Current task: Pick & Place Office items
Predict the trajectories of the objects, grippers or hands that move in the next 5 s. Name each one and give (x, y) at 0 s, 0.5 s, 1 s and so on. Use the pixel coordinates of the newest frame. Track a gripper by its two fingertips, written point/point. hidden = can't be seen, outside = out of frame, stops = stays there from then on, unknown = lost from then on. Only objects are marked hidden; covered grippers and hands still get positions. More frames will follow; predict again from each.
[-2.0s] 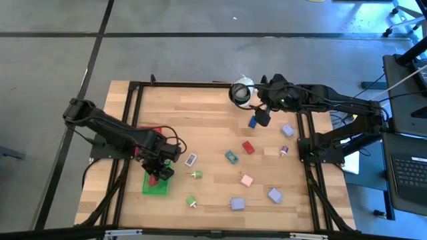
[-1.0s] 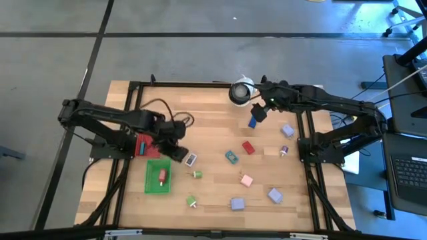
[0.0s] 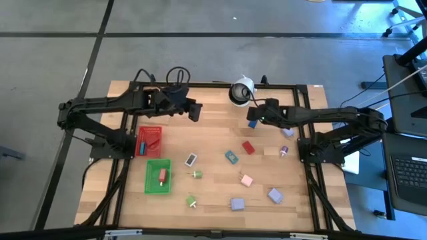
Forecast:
blue eraser: (254, 121) hidden hidden hidden hidden hidden hidden (235, 110) (231, 106) (233, 111) (235, 116)
robot's left gripper: (196, 101)/(202, 105) (194, 96)/(201, 100) (194, 94)/(200, 98) (194, 94)/(200, 98) (193, 94)/(200, 97) (193, 93)/(199, 97) (193, 92)/(200, 95) (205, 90)/(210, 96) (220, 95)/(222, 106) (224, 95)/(227, 109) (230, 109)/(228, 122)
robot's right gripper: (251, 112)/(264, 115) (250, 116)/(264, 118) (250, 120)/(263, 119) (253, 123)/(264, 121) (254, 124)/(259, 122) (246, 127)/(251, 124) (237, 125)/(241, 121) (230, 109)/(233, 105) (226, 104)/(226, 101) (230, 110)/(228, 108) (232, 119)/(230, 117)

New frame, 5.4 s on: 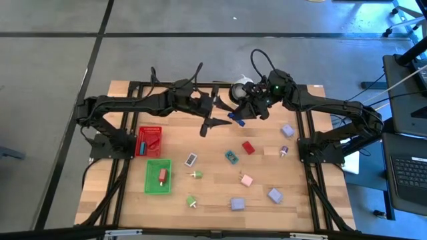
blue eraser: (237, 120) (236, 122) (236, 124) (234, 124) (229, 119) hidden (148, 145) stops
robot's left gripper: (235, 112)/(232, 123) (233, 118)/(232, 122) (232, 121)/(231, 124) (233, 118)/(232, 121) (211, 117)/(211, 120) (153, 133)/(155, 135) (147, 142)/(148, 143) (147, 141)/(151, 144) (154, 136)/(159, 140) (170, 115)/(174, 120) (183, 105)/(186, 111)
robot's right gripper: (232, 119)/(229, 117) (232, 119)/(229, 117) (234, 117)/(229, 115) (241, 101)/(235, 99) (251, 94)/(244, 90) (250, 94)/(244, 89) (248, 92)/(243, 87) (247, 91)/(243, 86) (247, 91)/(243, 85) (249, 100)/(248, 97) (278, 112)/(288, 106)

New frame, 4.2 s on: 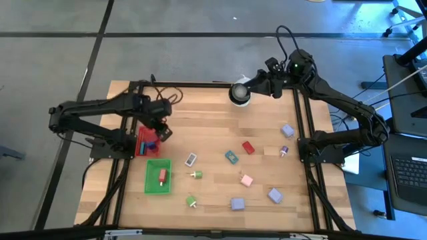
lavender charger: (288, 131) (288, 131) (288, 131) (288, 131) (287, 131) (287, 131) (284, 130) (273, 127) hidden (233, 107) (222, 108)
robot's left gripper: (162, 127)/(166, 131) (177, 109)/(181, 114) (184, 105)/(187, 111) stops
robot's right gripper: (248, 89)/(244, 85) (255, 110)/(260, 105) (282, 114)/(292, 108) (286, 124)/(297, 119) (283, 130)/(293, 126) (282, 132)/(293, 129) (277, 134)/(285, 132) (258, 128)/(264, 124) (235, 111)/(240, 106) (228, 107)/(233, 102) (219, 106)/(223, 101)

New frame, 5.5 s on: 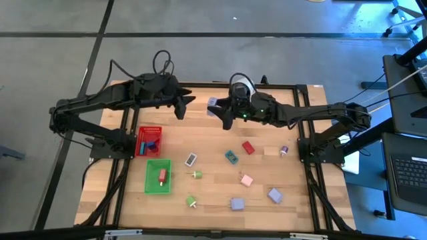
lavender charger: (213, 107) (213, 93) (216, 81) (213, 85) (213, 85) (213, 85) (214, 84) (213, 84) (211, 85) (213, 102) (181, 144)
robot's left gripper: (192, 93)/(195, 98) (201, 92)/(205, 105) (211, 83)/(219, 97) (208, 79)/(218, 92) (208, 80)/(218, 93) (210, 82)/(216, 90) (209, 82)/(215, 89) (207, 82)/(213, 88) (208, 83)/(213, 88) (209, 102)/(214, 107) (183, 147)/(186, 151)
robot's right gripper: (208, 107)/(212, 100) (208, 93)/(212, 87) (211, 82)/(216, 76) (209, 87)/(213, 80) (209, 86)/(213, 79) (209, 87)/(213, 79) (209, 86)/(213, 79) (212, 90)/(217, 79) (232, 93)/(239, 82) (241, 92)/(248, 81) (240, 95)/(247, 83)

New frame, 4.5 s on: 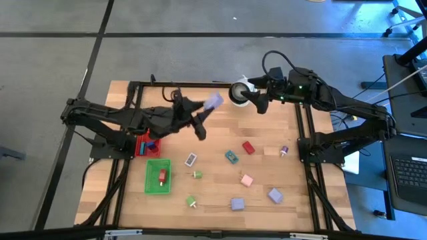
lavender charger: (213, 102) (181, 144) (154, 178) (151, 179) (153, 181) stops
robot's left gripper: (209, 102)/(214, 107) (183, 147)/(186, 151) (149, 176)/(154, 179) (149, 179)/(154, 180) (149, 181)/(156, 183) (152, 179)/(161, 182) (177, 154)/(184, 158) (192, 153)/(199, 160) (189, 155)/(196, 162) (189, 155)/(195, 159) (206, 149)/(211, 153)
robot's right gripper: (241, 92)/(248, 81) (240, 95)/(247, 83) (242, 98)/(249, 85) (242, 96)/(250, 83) (242, 96)/(250, 83) (242, 96)/(250, 83) (242, 95)/(250, 84) (242, 97)/(250, 86) (243, 99)/(251, 86) stops

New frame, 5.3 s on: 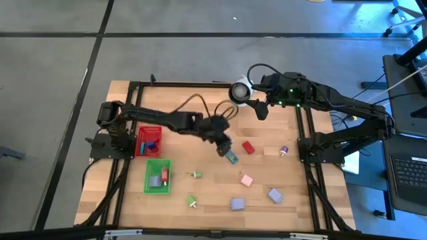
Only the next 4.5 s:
white eraser with dark label: hidden hidden hidden (205, 117) hidden hidden (146, 138) (147, 137) (147, 137) hidden
robot's left gripper: (228, 138)/(231, 143) (236, 121)/(238, 127) (237, 108)/(238, 116) (205, 114)/(208, 120) (168, 114)/(172, 120) (149, 120)/(155, 123) (145, 133)/(152, 134) (145, 131)/(151, 132) (143, 132)/(150, 134) (142, 135)/(150, 137)
robot's right gripper: (244, 101)/(252, 88) (245, 102)/(252, 89) (245, 97)/(254, 86) (245, 97)/(255, 86) (245, 95)/(255, 86) (243, 93)/(254, 84) (237, 96)/(248, 87) stops

